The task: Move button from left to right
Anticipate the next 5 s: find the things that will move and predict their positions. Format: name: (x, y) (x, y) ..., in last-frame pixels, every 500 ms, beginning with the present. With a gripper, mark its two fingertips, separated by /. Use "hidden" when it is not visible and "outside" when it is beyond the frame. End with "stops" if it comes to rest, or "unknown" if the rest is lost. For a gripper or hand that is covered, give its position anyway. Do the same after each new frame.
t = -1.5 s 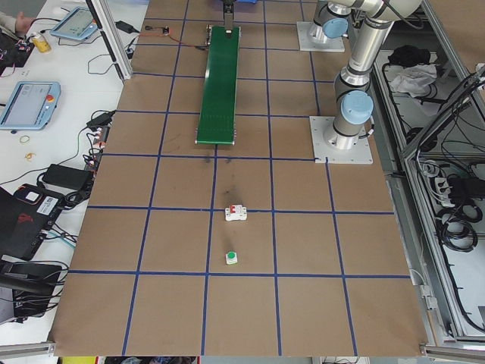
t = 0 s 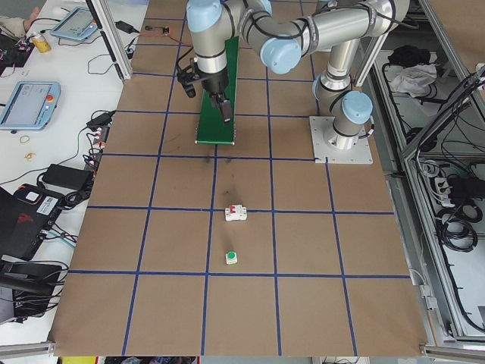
robot's left gripper: (226, 121)/(216, 104) (228, 187)/(217, 167) (235, 245)/(228, 220) (235, 264)/(230, 238) (236, 271)/(233, 245) (239, 269)/(236, 244) (239, 268)/(235, 246) (238, 267)/(236, 249) (237, 264)/(236, 252) (236, 260)/(236, 256) (234, 258)/(234, 256)

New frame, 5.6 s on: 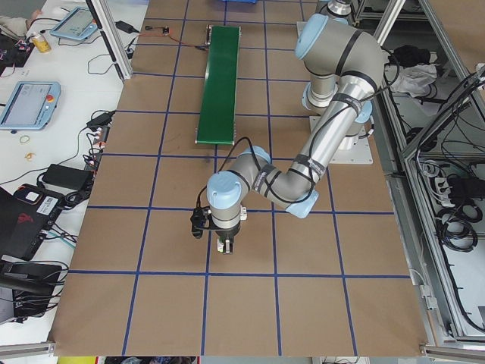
white push button with green cap: (224, 244) (215, 180) (208, 118) (216, 101) (217, 103) (218, 107) (218, 112) (217, 114) (218, 108) (218, 102) (218, 96)
robot's left gripper: (227, 238)/(227, 237) (212, 169)/(212, 168) (215, 114)/(215, 113) (219, 97)/(218, 96) (226, 104)/(224, 104) (223, 109)/(222, 109) (220, 111)/(218, 110) (220, 113)/(217, 112) (226, 114)/(208, 111) (227, 108)/(208, 104) (232, 96)/(214, 87)

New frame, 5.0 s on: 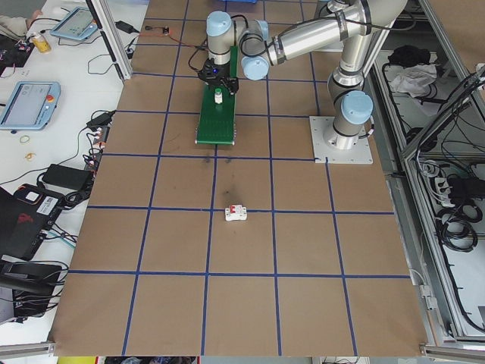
white push button with green cap: (218, 96) (219, 86) (220, 75) (221, 65) (222, 57) (222, 48) (223, 40) hidden hidden hidden hidden
robot's left gripper: (231, 97)/(213, 89) (238, 84)/(230, 69) (230, 67)/(230, 50) (232, 57)/(237, 41) stops
robot's right gripper: outside (225, 16)/(223, 6) (220, 32)/(219, 21) (218, 35)/(220, 27) (219, 42)/(220, 35) (221, 51)/(221, 48) (222, 45)/(222, 45) (218, 10)/(218, 10) outside outside outside

